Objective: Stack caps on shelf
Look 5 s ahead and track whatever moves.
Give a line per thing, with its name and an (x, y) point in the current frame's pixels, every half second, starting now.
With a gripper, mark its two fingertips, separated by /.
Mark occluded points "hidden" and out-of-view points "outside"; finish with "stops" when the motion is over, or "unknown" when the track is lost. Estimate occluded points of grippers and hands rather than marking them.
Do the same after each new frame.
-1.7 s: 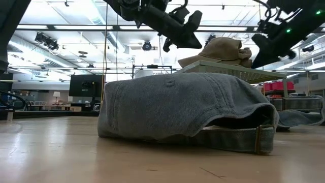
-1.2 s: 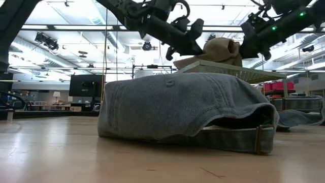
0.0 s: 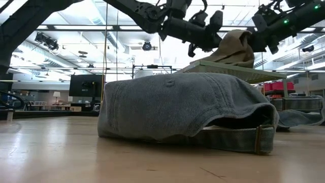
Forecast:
tan cap: (230, 52) (231, 52) (232, 52) (233, 52) (236, 52) (241, 53) (243, 53) (246, 53) stops
robot's left gripper: (227, 45)/(228, 44) (220, 31)/(220, 31) (199, 48)/(199, 48) (197, 67)/(197, 67) (197, 74)/(197, 74) (204, 71)/(204, 71) (210, 66)/(210, 66) (213, 68)/(213, 68) (214, 55)/(214, 55) (211, 29)/(211, 29) (185, 37)/(185, 37)
robot's right gripper: (237, 52)/(237, 52) (245, 59)/(245, 59) (252, 66)/(252, 66) (261, 59)/(261, 59) (255, 29)/(255, 29) outside outside outside outside outside outside

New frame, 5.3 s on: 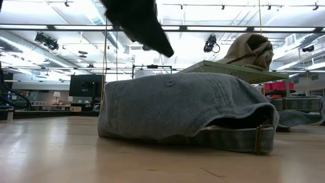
gray cap: (187, 112) (188, 116) (190, 119) (190, 119) (190, 118) (190, 118) (190, 120) (187, 120) (176, 117) (166, 105) (156, 78)
robot's left gripper: (171, 55)/(171, 54) (186, 90)/(191, 84) (184, 134)/(190, 135) (187, 136)/(189, 136) (182, 93)/(182, 93) (191, 94)/(197, 90) (194, 123)/(203, 121) (191, 142)/(197, 147) (194, 141)/(196, 143) (166, 101)/(167, 102) (161, 31)/(162, 29)

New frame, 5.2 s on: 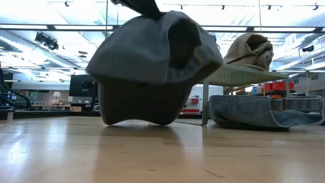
gray cap: (152, 68) (160, 50) (178, 26) (182, 21) (181, 24) (181, 26) (182, 31) (186, 39) (190, 47) (196, 50) (198, 50)
robot's left gripper: (157, 19)/(158, 18) outside outside outside outside outside outside outside (186, 17)/(189, 17) (196, 22)/(199, 21) (201, 22)/(204, 21)

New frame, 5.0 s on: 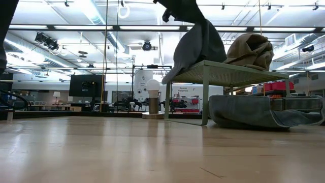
gray cap: (198, 50) (199, 50) (195, 56) (191, 62) (186, 69) (176, 84) (166, 103) (163, 111) stops
robot's left gripper: (201, 22)/(204, 21) (203, 22)/(206, 20) (201, 27)/(204, 24) (204, 38)/(206, 37) (205, 41)/(205, 41) (191, 54)/(191, 54) (190, 46)/(190, 46) (193, 37)/(194, 30) (196, 93)/(204, 96) (182, 121)/(188, 129) (184, 128)/(184, 129)

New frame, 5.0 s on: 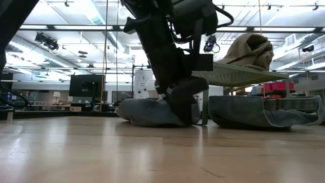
gray cap: (161, 111) (209, 64) (256, 18) (207, 9) (211, 21) (210, 32) (204, 37) (199, 42) (197, 44) (196, 45) (192, 52)
robot's left gripper: (184, 128)/(184, 129) (200, 73)/(200, 72) outside outside outside outside (199, 13)/(200, 12) (196, 20)/(196, 18) (196, 19)/(196, 18) (195, 22)/(196, 19) (189, 21)/(194, 9)
robot's right gripper: outside outside outside outside outside outside outside (208, 22)/(208, 22) (188, 41)/(188, 41) (185, 51)/(185, 51) (185, 51)/(185, 51)

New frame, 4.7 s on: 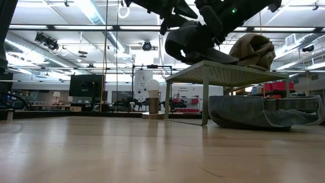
gray cap: (196, 45) (189, 57) (183, 64) (183, 64) (183, 63) (185, 62) (188, 57) (191, 53) stops
robot's left gripper: (193, 25)/(197, 18) (186, 13)/(190, 1) (181, 10)/outside (147, 33)/(149, 27) (132, 68)/(135, 68) (151, 81)/(153, 81) (172, 56)/(174, 55) (177, 46)/(178, 45) (175, 49)/(177, 48) (175, 44)/(176, 43) (174, 44)/(176, 43)
robot's right gripper: (185, 51)/(185, 51) (185, 51)/(185, 51) (187, 55)/(187, 55) (188, 57)/(188, 57) (188, 57)/(188, 57) (187, 57)/(187, 57) (187, 56)/(187, 56) (184, 53)/(184, 53) (176, 38)/(176, 38) (168, 33)/(168, 33) (160, 49)/(160, 49)

